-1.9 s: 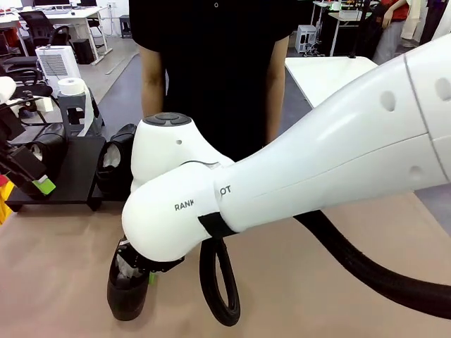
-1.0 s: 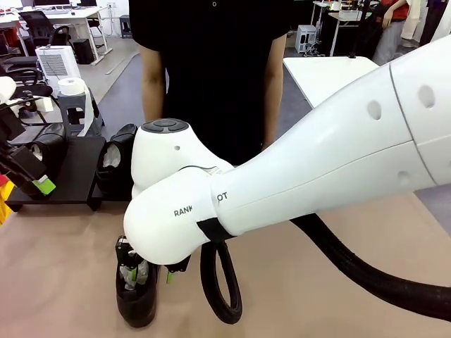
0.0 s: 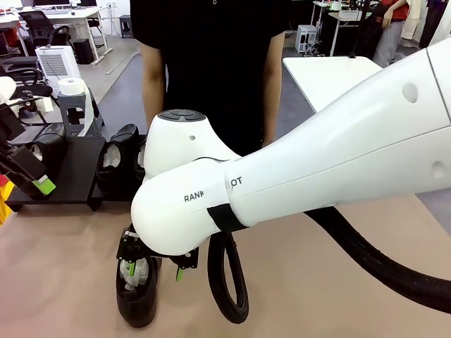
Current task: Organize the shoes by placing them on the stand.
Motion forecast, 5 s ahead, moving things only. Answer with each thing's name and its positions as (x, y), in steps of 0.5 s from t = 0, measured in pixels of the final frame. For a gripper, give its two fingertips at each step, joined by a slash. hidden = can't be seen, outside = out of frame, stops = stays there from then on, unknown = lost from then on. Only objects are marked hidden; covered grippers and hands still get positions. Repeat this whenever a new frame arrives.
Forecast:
robot's left gripper: (47, 190)/(23, 183) (47, 190)/(23, 183) (47, 190)/(23, 183) (70, 203)/(42, 196) (79, 212)/(47, 204) (142, 257)/(96, 264) (151, 254)/(104, 262) (183, 259)/(139, 268) (185, 259)/(144, 267) (185, 270)/(145, 276) (176, 275)/(151, 277)
robot's right gripper: (176, 280)/(133, 273) (175, 278)/(132, 272) (224, 224)/(181, 217) (284, 224)/(246, 207) (274, 220)/(235, 206) stops

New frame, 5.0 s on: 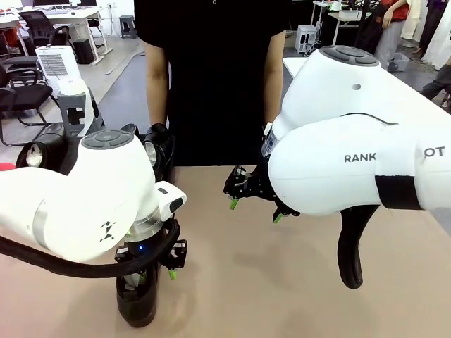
black leather shoe: (139, 273) (136, 270) (133, 267) (85, 218) (76, 181) (71, 162) (56, 117) (69, 131) (76, 144) (75, 152) (76, 157)
robot's left gripper: (176, 275)/(151, 277) (163, 279)/(158, 279) (158, 279)/(156, 279) (104, 232)/(102, 232) (93, 179)/(91, 179) (88, 172)/(86, 172) (71, 125)/(69, 124) (82, 138)/(81, 138) (88, 151)/(87, 151) (86, 158)/(85, 158) (88, 164)/(86, 163)

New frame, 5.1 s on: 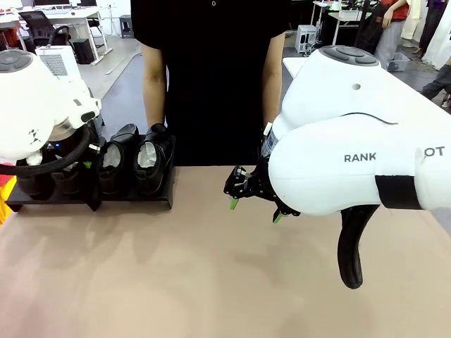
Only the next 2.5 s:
robot's left gripper: (88, 164)/(86, 164) (88, 165)/(83, 165) (92, 160)/(70, 157) (92, 150)/(58, 145) stops

